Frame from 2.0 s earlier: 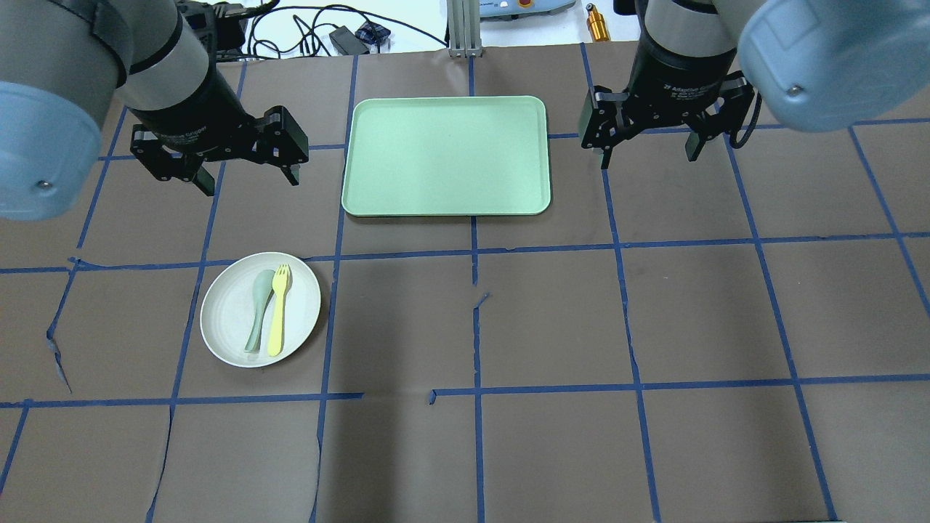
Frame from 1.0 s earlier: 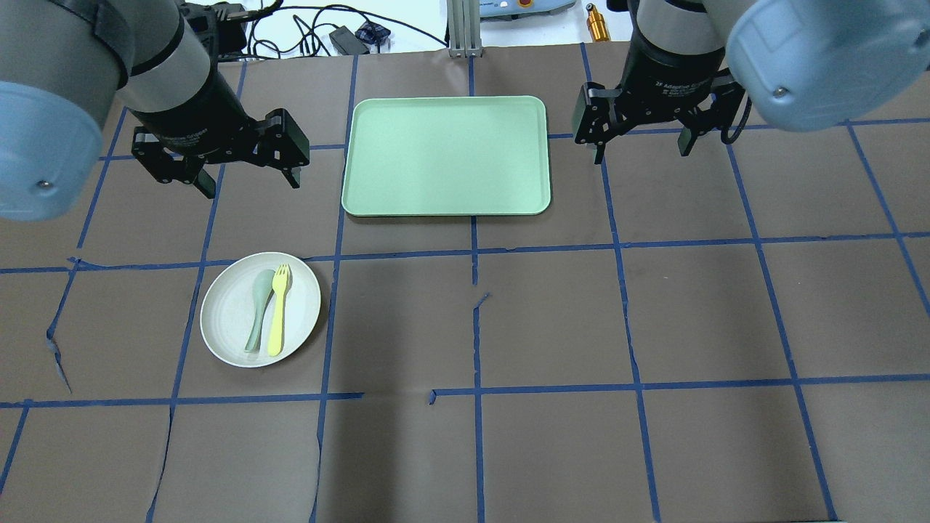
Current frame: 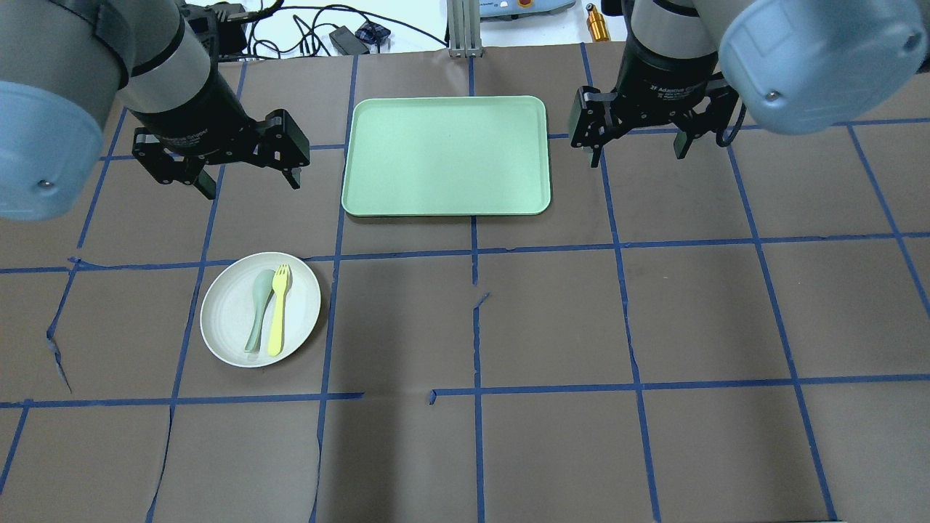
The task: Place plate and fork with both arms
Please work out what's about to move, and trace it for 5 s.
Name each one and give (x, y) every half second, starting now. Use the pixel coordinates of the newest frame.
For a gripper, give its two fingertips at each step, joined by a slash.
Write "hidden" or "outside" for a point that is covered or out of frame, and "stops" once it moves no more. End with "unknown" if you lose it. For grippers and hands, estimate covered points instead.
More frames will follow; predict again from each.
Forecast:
white round plate: (260, 309) (260, 309) (260, 309) (260, 309) (265, 303) (274, 291) (310, 239) (390, 167) (437, 142) (446, 147) (446, 147)
yellow fork: (278, 309) (278, 309) (278, 309) (278, 309) (282, 304) (290, 295) (325, 242) (401, 171) (446, 147) (455, 153) (455, 153)
pale green spoon: (259, 308) (259, 308) (259, 308) (259, 308) (263, 303) (270, 293) (304, 244) (382, 175) (429, 153) (437, 157) (437, 157)
robot's left gripper: (217, 193)/(294, 182) (219, 198)/(293, 188) (191, 256)/(249, 248) (185, 315)/(231, 306) (199, 327)/(223, 322) (205, 317)/(210, 317) (247, 250)/(249, 249) (340, 164)/(342, 164) (393, 151)/(395, 150) (370, 159)/(397, 150) (296, 165)/(348, 157)

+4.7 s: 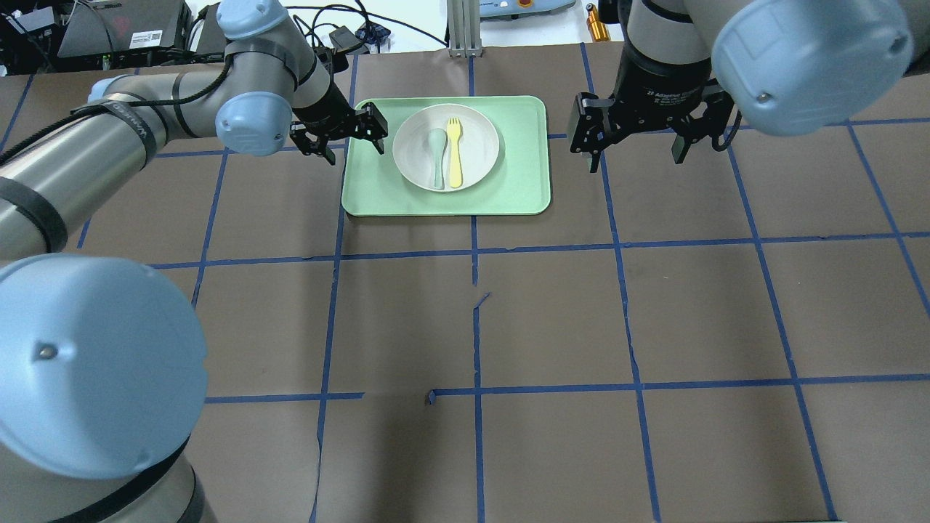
yellow fork: (455, 153) (455, 153) (455, 153) (455, 153) (455, 153) (455, 153) (455, 153) (457, 152) (459, 147) (470, 145) (496, 148)
robot's left gripper: (339, 161)/(379, 151) (280, 175)/(338, 166) (269, 188)/(340, 182) (272, 198)/(347, 194) (277, 204)/(350, 200) stops
robot's right gripper: (596, 165)/(673, 157) (596, 165)/(673, 157) (595, 165)/(671, 157) (546, 151)/(613, 142) (469, 117)/(523, 115) (456, 122)/(497, 121) (449, 151)/(477, 149) (456, 160)/(467, 159) (458, 160)/(464, 159) (464, 139)/(469, 139) (506, 145)/(511, 145)

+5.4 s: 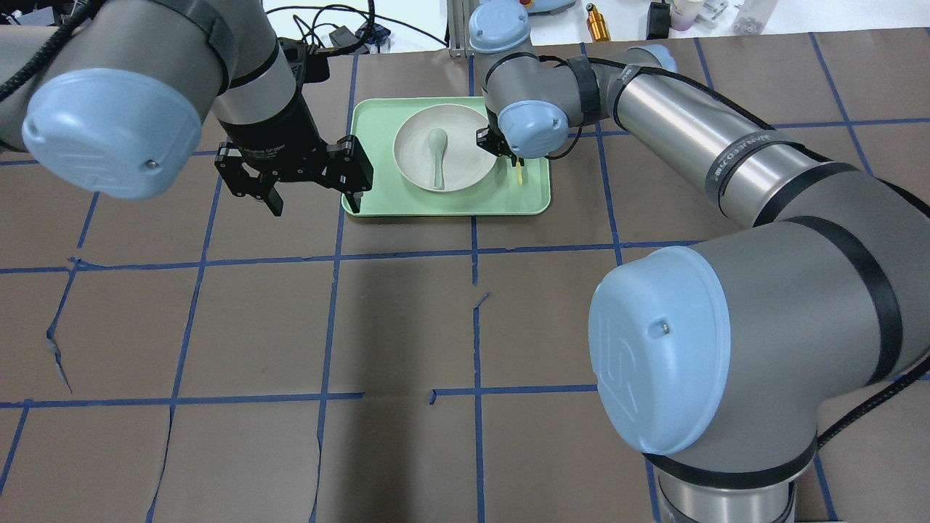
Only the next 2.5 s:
robot's right gripper: (518, 159)/(523, 158) (516, 158)/(545, 155) (542, 147)/(601, 144) (570, 160)/(643, 159) (576, 171)/(652, 167) (573, 175)/(650, 169)

